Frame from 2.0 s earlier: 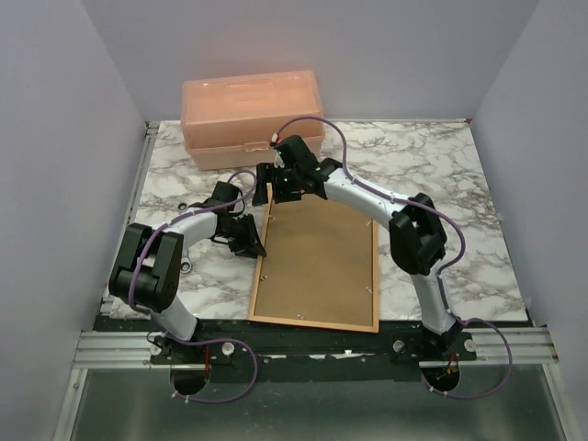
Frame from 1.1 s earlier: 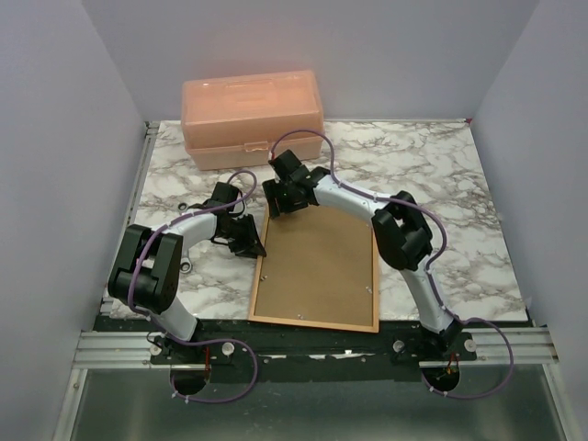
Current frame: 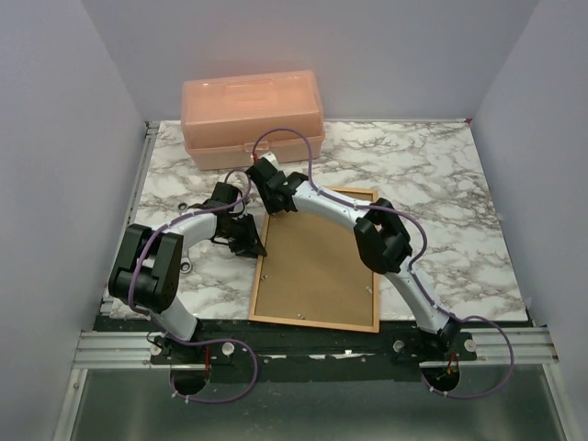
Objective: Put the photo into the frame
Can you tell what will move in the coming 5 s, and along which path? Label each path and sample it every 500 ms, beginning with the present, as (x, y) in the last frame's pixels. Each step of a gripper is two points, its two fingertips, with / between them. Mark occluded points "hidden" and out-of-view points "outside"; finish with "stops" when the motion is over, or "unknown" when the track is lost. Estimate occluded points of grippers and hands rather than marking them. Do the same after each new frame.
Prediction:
robot's left gripper: (260, 255)/(265, 253) (260, 255)/(265, 253) (260, 255)/(265, 253) (260, 254)/(265, 252) (260, 255)/(265, 253) (254, 258)/(267, 253) (250, 269)/(264, 265) (253, 284)/(267, 281) (259, 278)/(263, 278) (257, 278)/(266, 277) (257, 272)/(279, 268)
robot's right gripper: (273, 207)/(283, 203) (275, 210)/(291, 204) (271, 221)/(291, 213) (275, 209)/(282, 207) (277, 214)/(291, 212) (272, 250)/(283, 248) (269, 274)/(270, 273) (270, 272)/(270, 272) (271, 273)/(271, 272) (271, 272)/(271, 272) (291, 249)/(306, 252)

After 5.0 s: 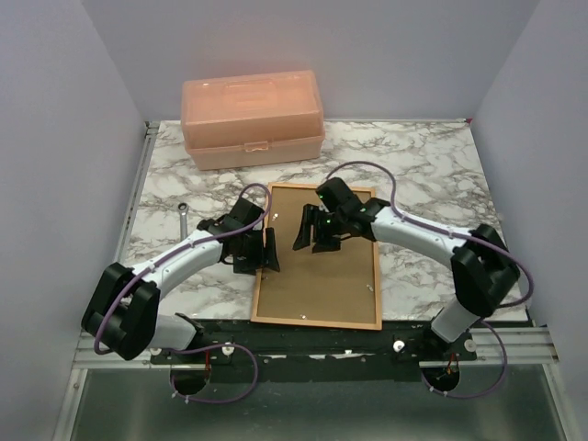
robot's left gripper: (257, 272)/(279, 269) (249, 278)/(270, 275) (249, 279)/(270, 277) (250, 279)/(270, 277) (250, 278)/(270, 277) (249, 278)/(269, 277) (250, 278)/(269, 277) (250, 278)/(269, 277) (248, 276)/(270, 274) (236, 252)/(260, 244) (254, 262)/(274, 254)
robot's right gripper: (295, 247)/(313, 251) (357, 276)/(390, 279) (368, 287)/(388, 288) (377, 288)/(379, 288) (355, 264)/(383, 266) (364, 214)/(388, 224) (359, 208)/(376, 215) (361, 217)/(377, 224) (371, 221)/(371, 221) (362, 215)/(379, 221) (354, 221)/(373, 232)

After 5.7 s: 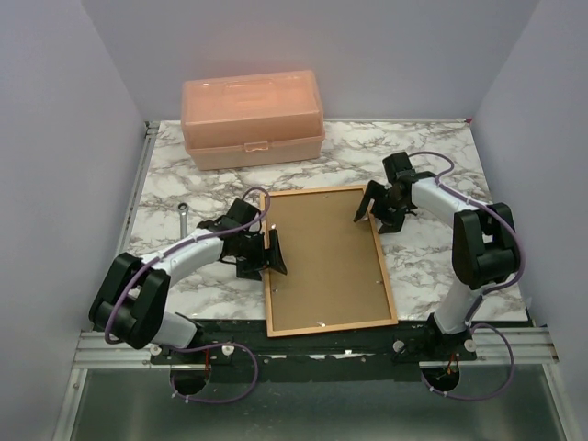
wooden picture frame: (323, 258) (323, 258) (323, 258) (323, 258) (323, 258) (323, 258) (321, 253) (317, 241) (315, 245) stops
robot's left gripper: (262, 277)/(286, 271) (260, 235)/(281, 228) (258, 227)/(278, 222) (261, 229)/(276, 226) (265, 226)/(266, 226) (254, 236)/(275, 229) (264, 262)/(280, 253) (297, 290)/(316, 282) (292, 257)/(308, 246) (222, 220)/(245, 207) (228, 256)/(251, 245)
robot's right gripper: (356, 220)/(378, 232) (356, 220)/(379, 232) (355, 221)/(378, 234) (355, 222)/(378, 234) (355, 223)/(378, 234) (356, 229)/(380, 241) (348, 228)/(373, 238) (308, 186)/(333, 193) (361, 195)/(388, 207) (370, 253)/(398, 266) (360, 242)/(386, 256)

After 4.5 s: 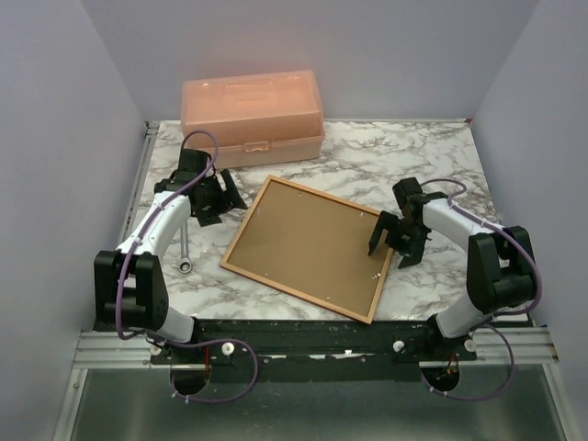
robot's left gripper: (222, 220)/(246, 207) (227, 256)/(251, 245) (237, 286)/(261, 277) (235, 284)/(260, 274) (234, 284)/(259, 274) (234, 284)/(259, 274) (236, 284)/(260, 274) (245, 287)/(270, 280) (235, 255)/(260, 246) (241, 236)/(261, 231) (248, 234)/(260, 232)
robot's right gripper: (370, 253)/(398, 266) (360, 243)/(386, 257) (362, 231)/(389, 241) (370, 245)/(398, 256) (376, 253)/(396, 262) (388, 255)/(392, 256) (389, 254)/(393, 256) (389, 251)/(402, 256) (381, 243)/(406, 253) stops

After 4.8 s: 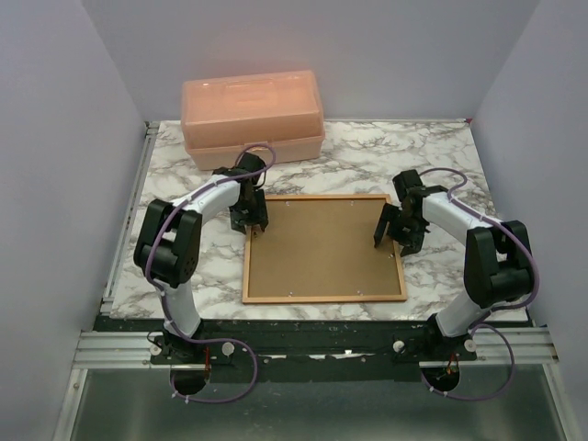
wooden picture frame: (322, 248) (325, 248) (325, 248) (288, 238) (284, 233) (285, 228) (282, 215) (279, 211) (272, 204) (270, 196) (272, 197)
robot's left gripper: (247, 232)/(262, 229) (251, 234)/(254, 233) (240, 229)/(263, 225) (230, 221)/(261, 216) (245, 231)/(276, 232) (260, 235)/(290, 245) (281, 245)/(305, 272) (282, 238)/(298, 259) (283, 232)/(286, 239) (274, 216)/(279, 223) (274, 223)/(278, 230)
robot's right gripper: (378, 245)/(402, 254) (378, 245)/(402, 254) (377, 252)/(405, 263) (340, 245)/(367, 253) (351, 267)/(373, 273) (355, 274)/(356, 274) (356, 253)/(357, 253) (355, 248)/(356, 249) (343, 217)/(361, 222) (358, 178)/(384, 167) (335, 215)/(342, 172)

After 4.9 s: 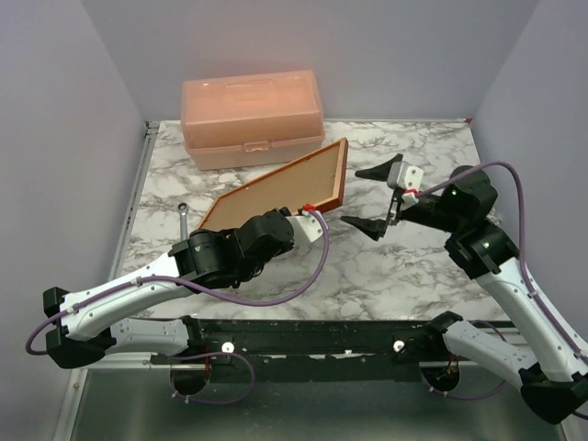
wooden picture frame: (272, 197) (272, 197) (254, 211) (255, 211) (269, 217) (274, 233) (282, 234) (287, 234) (287, 234) (293, 235) (315, 239)
robot's left gripper: (274, 222)/(278, 229) (272, 224)/(277, 232) (264, 198)/(288, 230) (260, 175)/(295, 208) (259, 181)/(294, 203) (253, 208)/(284, 217) (232, 223)/(262, 222) (201, 220)/(231, 212) (201, 235)/(230, 225) (213, 246)/(242, 240) (261, 300)/(290, 299)
robot's right gripper: (342, 215)/(355, 173) (320, 208)/(318, 183) (325, 211)/(323, 201) (329, 208)/(328, 198) (347, 189)/(348, 186) (348, 216)/(351, 217) (359, 217)/(369, 220) (366, 208)/(391, 217) (346, 236)/(370, 250) (340, 223)/(365, 236) (340, 188)/(365, 195)

